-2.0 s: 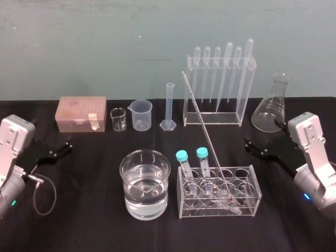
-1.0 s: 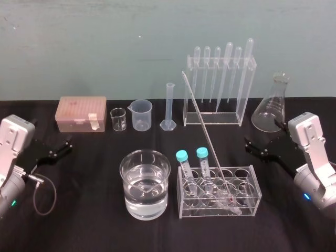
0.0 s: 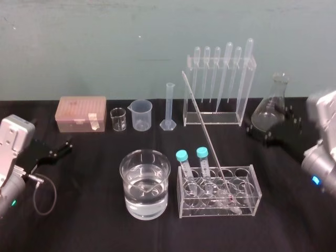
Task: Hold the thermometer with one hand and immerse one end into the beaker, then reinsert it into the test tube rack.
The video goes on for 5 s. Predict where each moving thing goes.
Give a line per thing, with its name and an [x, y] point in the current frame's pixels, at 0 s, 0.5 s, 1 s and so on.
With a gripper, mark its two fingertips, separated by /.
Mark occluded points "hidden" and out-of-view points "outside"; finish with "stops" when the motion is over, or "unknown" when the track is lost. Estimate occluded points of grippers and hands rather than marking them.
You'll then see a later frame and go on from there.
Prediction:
glass thermometer with red tip: [208, 137] [208, 137] [208, 137] [208, 137] [208, 137] [208, 137] [208, 137] [208, 136] [212, 130] [219, 120] [225, 82]
robot's right gripper: [241, 118]/[270, 105] [213, 93]/[235, 83] [174, 108]/[194, 94] [165, 107]/[186, 92] [169, 110]/[189, 93] [170, 108]/[189, 94] [175, 104]/[184, 97] [181, 102]/[182, 100] [181, 91]/[183, 90] [201, 84]/[202, 82] [211, 44]/[213, 43]

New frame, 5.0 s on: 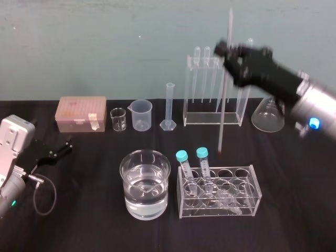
glass thermometer with red tip: [225, 82] [175, 48] [138, 84] [129, 125] [132, 134] [134, 135] [136, 137] [136, 138] stops
robot's right gripper: [211, 44]/[213, 43] outside [98, 43]/[100, 41] [104, 96]/[105, 94] [107, 101]/[108, 99] [109, 101]/[111, 99] [110, 103]/[111, 101] [111, 105]/[112, 104] stops

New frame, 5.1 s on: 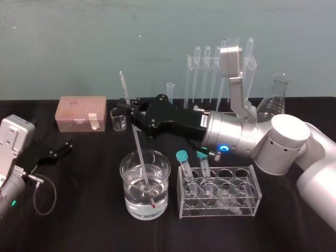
glass thermometer with red tip: [137, 139] [137, 140] [136, 140] [136, 140] [136, 140] [135, 141] [135, 115] [164, 89] [213, 67] [234, 83] [230, 103]
robot's right gripper: [112, 106]/[113, 104] [112, 107]/[113, 105] [111, 107]/[112, 106] [111, 107]/[112, 105] [110, 107]/[111, 105] [110, 109]/[111, 107] [110, 98]/[111, 96] [126, 1]/outside outside [217, 48]/[219, 46] [218, 65]/[220, 63]

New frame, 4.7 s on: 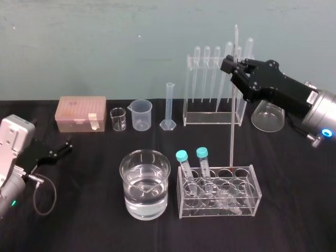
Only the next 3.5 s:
glass thermometer with red tip: [234, 99] [228, 106] [225, 123] [224, 127] [223, 130] [218, 134] [209, 134] [209, 134]
robot's right gripper: [218, 61]/[220, 60] [215, 69]/[217, 68] [211, 86]/[212, 85] [208, 93]/[209, 92] [207, 94]/[208, 92] [201, 95]/[210, 88] [196, 99]/[215, 84] [248, 102]/[278, 94]

